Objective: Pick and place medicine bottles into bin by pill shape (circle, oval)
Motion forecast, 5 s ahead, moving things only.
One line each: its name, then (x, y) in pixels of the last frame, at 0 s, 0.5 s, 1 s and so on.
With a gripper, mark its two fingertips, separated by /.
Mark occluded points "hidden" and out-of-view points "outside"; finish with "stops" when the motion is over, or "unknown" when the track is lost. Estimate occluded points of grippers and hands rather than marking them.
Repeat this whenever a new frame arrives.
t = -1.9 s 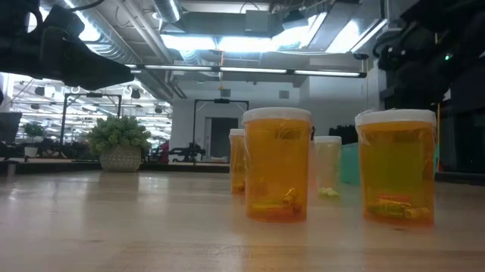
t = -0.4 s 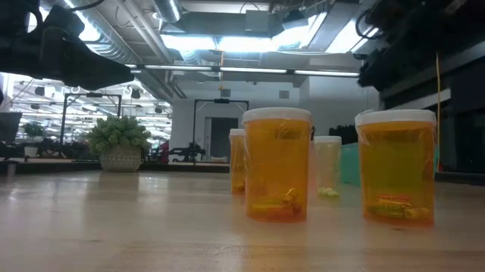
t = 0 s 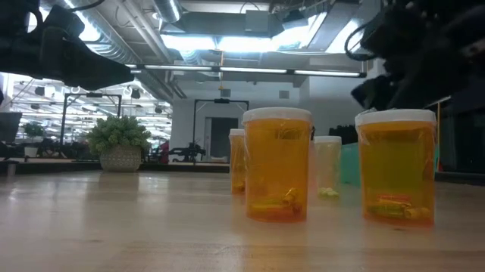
clear pill bottle with white cap: (327, 167) (327, 167) (327, 167) (327, 153) hidden hidden hidden hidden hidden hidden hidden
robot's right gripper: (415, 38)/(385, 61) (400, 77)/(364, 96) (348, 73)/(316, 93) (344, 82)/(322, 96) (358, 22)/(350, 32) (388, 42)/(388, 46) (391, 71)/(390, 74) (387, 84)/(387, 86) (383, 81)/(383, 85) (380, 88)/(380, 91) (386, 94)/(385, 96)

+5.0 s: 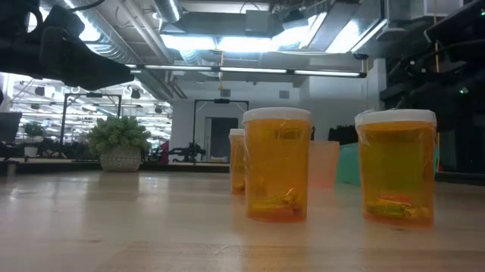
robot's right gripper: (386, 94)/(385, 96) (387, 96)/(386, 100) (381, 87)/(379, 91) (372, 58)/(369, 65) outside/(412, 26) outside outside outside outside stops

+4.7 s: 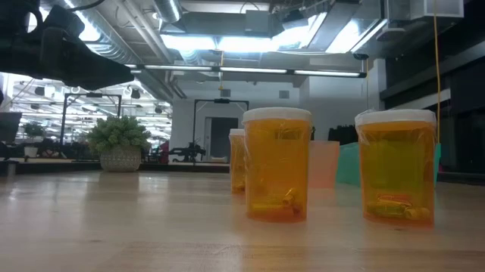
amber pill bottle with white cap: hidden hidden hidden hidden (459, 168) (389, 164) (368, 164) (351, 165) stops
robot's right gripper: outside outside outside outside outside (436, 93)/(424, 97) (408, 93)/(400, 97) (408, 91)/(399, 96) (402, 88)/(392, 96) (416, 58)/(403, 71) (360, 73)/(355, 71)

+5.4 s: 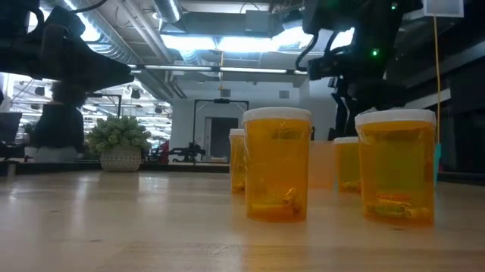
robot's right gripper: (365, 95)/(356, 92) (358, 101)/(350, 98) (359, 71)/(352, 72) (367, 70)/(357, 71) (361, 97)/(352, 94) (354, 104)/(346, 100) (372, 67)/(360, 67) outside/(446, 54) outside/(447, 79) (461, 66)/(429, 79) (454, 60)/(417, 78)

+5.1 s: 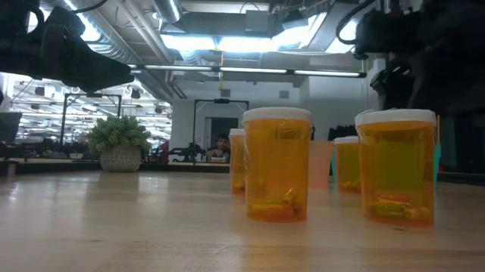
amber pill bottle with white cap: (351, 165) (351, 165) (351, 165) (323, 103) (306, 66) hidden hidden hidden hidden hidden hidden
robot's right gripper: (442, 55)/(409, 76) (403, 103)/(383, 111) (373, 94)/(361, 103) (379, 61)/(368, 78) (292, 8)/(292, 19) (283, 99)/(287, 103) (279, 106)/(285, 112) (295, 29)/(297, 47) outside outside outside/(397, 62)

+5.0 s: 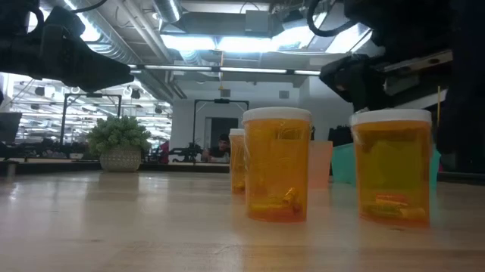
amber pill bottle with white cap: (393, 167) (386, 167) (385, 167) (377, 127) (336, 83) (286, 77) hidden hidden hidden hidden hidden
robot's right gripper: outside/(397, 62) outside/(382, 62) outside/(363, 44) (467, 8)/(373, 41) outside (289, 48)/(288, 55) (278, 102)/(280, 104) (279, 103)/(282, 106) (285, 24)/(279, 42) (328, 66)/(302, 86) (277, 91)/(262, 102)

